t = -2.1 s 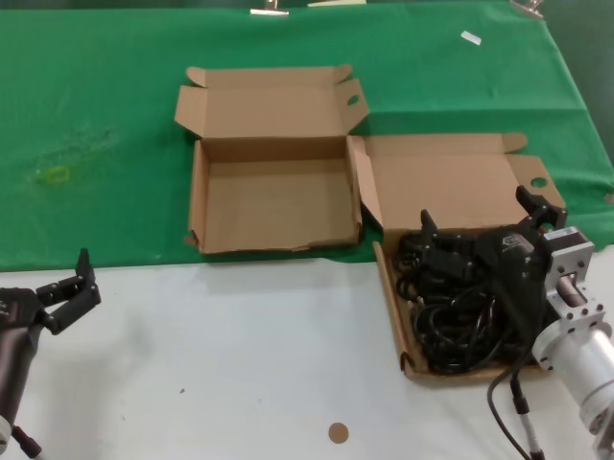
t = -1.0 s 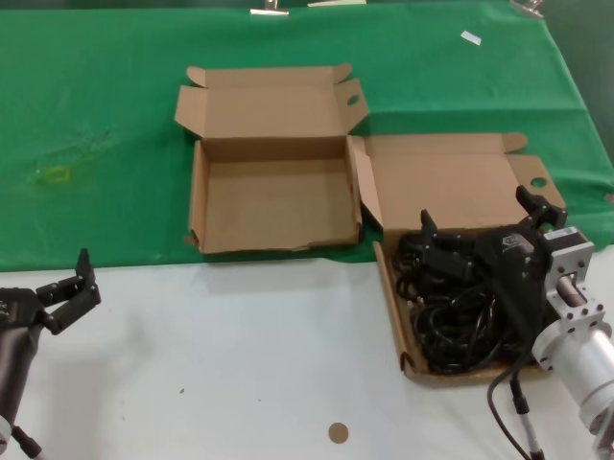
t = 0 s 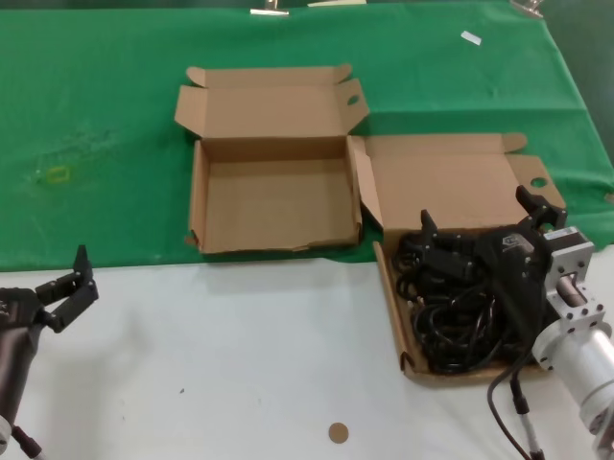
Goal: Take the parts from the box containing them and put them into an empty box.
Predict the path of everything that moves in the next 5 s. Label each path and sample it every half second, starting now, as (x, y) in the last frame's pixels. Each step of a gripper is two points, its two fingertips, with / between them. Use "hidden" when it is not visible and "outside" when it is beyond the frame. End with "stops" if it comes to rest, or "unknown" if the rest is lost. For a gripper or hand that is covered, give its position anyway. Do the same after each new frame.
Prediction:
bundled black power cord: (475, 310) (475, 310) (475, 310) (475, 310) (475, 310) (475, 310) (475, 310) (475, 311) (476, 300) (474, 273) (406, 229)
robot's left gripper: outside/(85, 248) outside/(73, 243) (15, 242)/(57, 239) (31, 238)/(42, 238) stops
robot's right gripper: (429, 217)/(519, 194) (426, 223)/(515, 196) (420, 241)/(501, 192) (446, 287)/(500, 209) (484, 321)/(508, 226) (519, 345)/(511, 245) (521, 341)/(506, 260) (508, 328)/(496, 273) (500, 305)/(495, 282) (495, 279)/(492, 269) (460, 226)/(458, 216)

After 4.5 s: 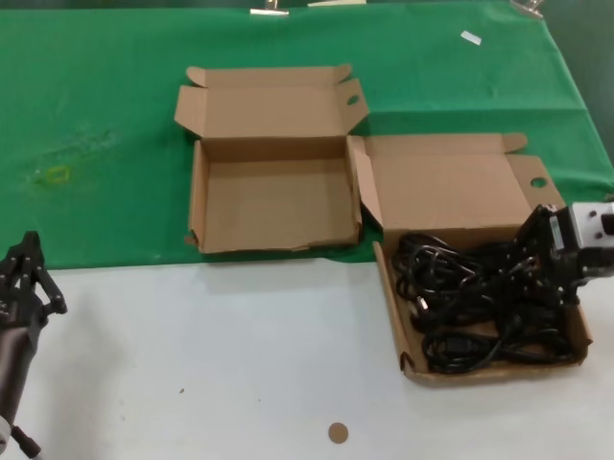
bundled black power cord: (474, 273) (406, 229) (339, 185) (285, 160) (272, 160) (261, 205) stops
robot's left gripper: (33, 238)/(40, 238) (33, 238)/(40, 238) (33, 238)/(40, 238) (33, 238)/(40, 238) (33, 238)/(40, 238) (33, 238)/(40, 238) (32, 238)/(42, 238) (22, 240)/(51, 238) outside/(70, 242) outside/(82, 247) outside/(87, 250)
robot's right gripper: (495, 279)/(492, 269) (460, 226)/(458, 216) (368, 178)/(366, 168) (302, 161)/(300, 151) (296, 147)/(294, 136) (300, 151)/(296, 128) (292, 173)/(287, 114) (263, 194)/(277, 115) (264, 201)/(308, 118) (302, 199)/(369, 135) (372, 205)/(455, 165)

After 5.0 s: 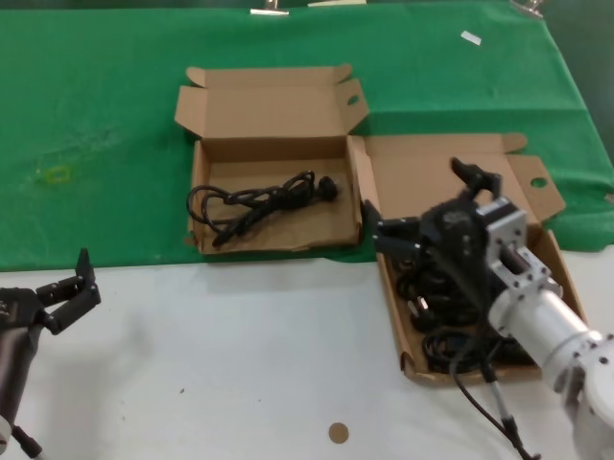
robot's right gripper: (372, 205)/(455, 165) (427, 216)/(518, 192) stops

